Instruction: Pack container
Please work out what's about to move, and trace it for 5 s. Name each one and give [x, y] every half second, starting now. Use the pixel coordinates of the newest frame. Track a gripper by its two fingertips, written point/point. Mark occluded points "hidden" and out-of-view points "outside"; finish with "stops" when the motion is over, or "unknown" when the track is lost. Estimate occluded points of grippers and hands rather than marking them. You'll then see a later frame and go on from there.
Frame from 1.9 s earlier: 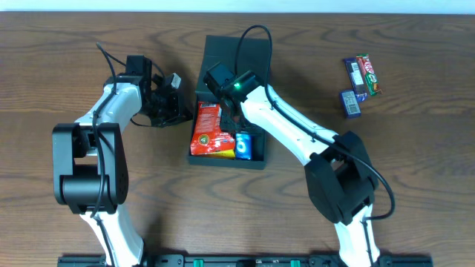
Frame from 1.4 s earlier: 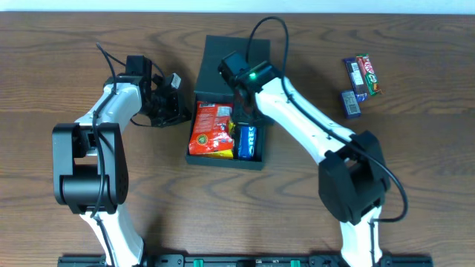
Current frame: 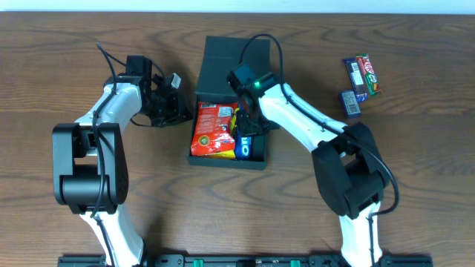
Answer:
red and green KitKat bar: [369, 74] [369, 74] [369, 74] [369, 74] [369, 74] [369, 74] [369, 75] [370, 75] [370, 75] [361, 65] [304, 62]
robot's right gripper: [256, 133]/[256, 133] [286, 58]/[286, 58] [393, 25]/[394, 25] [376, 45]/[382, 48] [368, 64]/[385, 66] [364, 66]/[384, 66] [363, 69]/[383, 69] [364, 73]/[376, 73] [365, 72]/[371, 72] [357, 60]/[363, 60] [299, 60]/[305, 60]

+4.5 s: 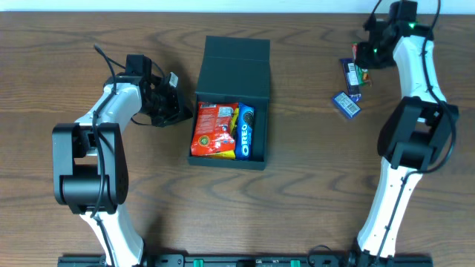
dark green box with hinged lid: [232, 103] [232, 103] [232, 103] [232, 103] [239, 104] [245, 105] stops
blue Oreo pack: [244, 132] [244, 132] [244, 132] [244, 132] [252, 132] [258, 133] stops
red and green KitKat bar: [361, 65] [304, 62] [240, 118] [249, 130] [261, 134] [272, 138] stops
long dark blue snack bar: [351, 79] [351, 79] [351, 79] [351, 79] [351, 79] [351, 79] [351, 79] [351, 79] [352, 79] [352, 79] [335, 73]
red snack bag: [214, 129] [214, 129] [214, 129] [214, 129] [222, 130] [228, 131] stops
yellow snack bag: [218, 133] [218, 133] [218, 133] [218, 133] [226, 134] [232, 134] stops
robot's left gripper: [191, 115]/[192, 115] [191, 115]/[191, 115] [190, 114]/[191, 114] [182, 112]/[183, 112] [180, 111]/[181, 111] [180, 111]/[181, 111] [182, 112]/[183, 112] [189, 114]/[190, 114] stops
robot's right gripper: [357, 60]/[363, 60] [299, 60]/[305, 60] [237, 114]/[243, 114] [247, 129]/[253, 130] [256, 128]/[265, 129] [247, 108]/[278, 111] [327, 48]/[362, 51] [343, 68]/[367, 69] [343, 73]/[364, 72] [343, 79]/[355, 78] [347, 74]/[355, 75]

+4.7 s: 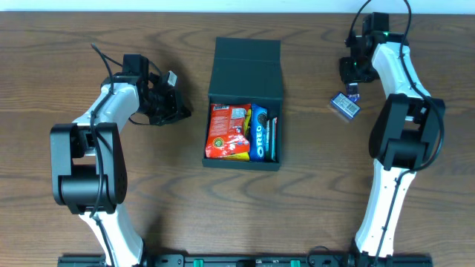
long dark blue snack bar: [352, 79] [325, 69] [295, 67] [275, 97] [275, 130] [269, 136] [271, 136] [275, 136] stops
robot's right gripper: [344, 79]/[354, 78] [352, 54]/[361, 54] [270, 66]/[279, 65] [280, 96]/[290, 94] [269, 130]/[278, 130] [263, 131]/[272, 131] [265, 135]/[274, 135] [257, 123]/[283, 124] [312, 70]/[345, 61] [334, 99]/[358, 86] [331, 107]/[351, 96]

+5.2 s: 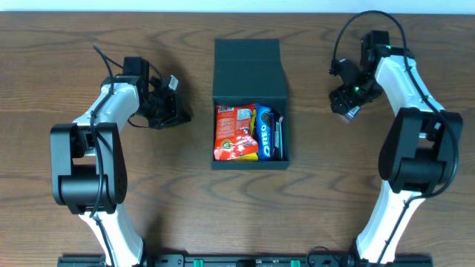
small blue packet: [345, 106] [344, 107] [344, 108] [345, 102] [297, 70] [265, 106] [268, 122] [265, 129] [263, 132] stops
robot's left gripper: [189, 119]/[190, 119] [189, 119]/[190, 119] [189, 119]/[190, 119] [189, 119]/[190, 119] [189, 118]/[190, 117] [189, 115]/[190, 115] [189, 111]/[190, 111] [189, 111]/[190, 111] [189, 113]/[190, 113] [195, 91]/[196, 91] [198, 79]/[199, 79]
robot's right gripper: [334, 110]/[354, 99] [334, 114]/[351, 105] [337, 111]/[348, 106] [338, 104]/[348, 101] [286, 73]/[298, 72] [256, 112]/[270, 110] [259, 124]/[272, 123] [258, 132]/[270, 133] [252, 131]/[278, 132] [304, 76]/[304, 76] [301, 86]/[301, 86]

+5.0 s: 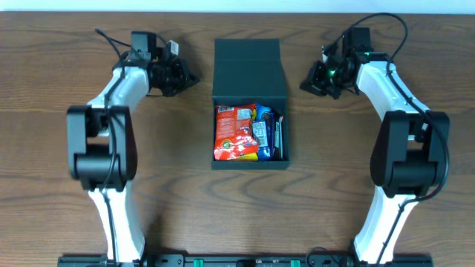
dark green box with hinged lid: [249, 105] [250, 105] [249, 104] [248, 97] [248, 87] [249, 84] [248, 106] [248, 129] stops
robot's left gripper: [198, 79]/[199, 79] [209, 74]/[209, 74] [215, 82]/[216, 82] [217, 69]/[218, 69] [224, 55]/[225, 55] [224, 38]/[224, 38] [230, 29]/[230, 29] [243, 37]/[243, 37] [212, 58]/[213, 58] [227, 105]/[228, 105] [244, 128]/[244, 128]
robot's right gripper: [301, 86]/[301, 86] [289, 87]/[289, 87] [277, 82]/[277, 82] [273, 77]/[273, 77] [273, 60]/[273, 60] [281, 59]/[281, 59] [286, 72]/[286, 72] [316, 72]/[316, 72] [359, 83]/[359, 83] [293, 144]/[293, 144] [277, 185]/[277, 185]

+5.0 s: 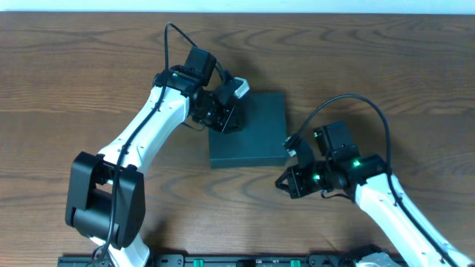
robot's left gripper: [244, 128]/[244, 128] [242, 136]/[243, 136] [245, 144]/[246, 144] [245, 144]/[246, 144] [245, 144]/[246, 144] [235, 140]/[235, 140] [179, 128]/[180, 128] [147, 137]/[188, 156] [145, 140]/[186, 160] [124, 164]/[166, 175] [141, 168]/[177, 178]
robot's right gripper: [277, 185]/[277, 185] [265, 186]/[265, 186] [276, 183]/[276, 183] [275, 171]/[275, 171] [279, 166]/[279, 166] [265, 179]/[265, 179] [300, 171]/[300, 171] [296, 174]/[336, 156] stops

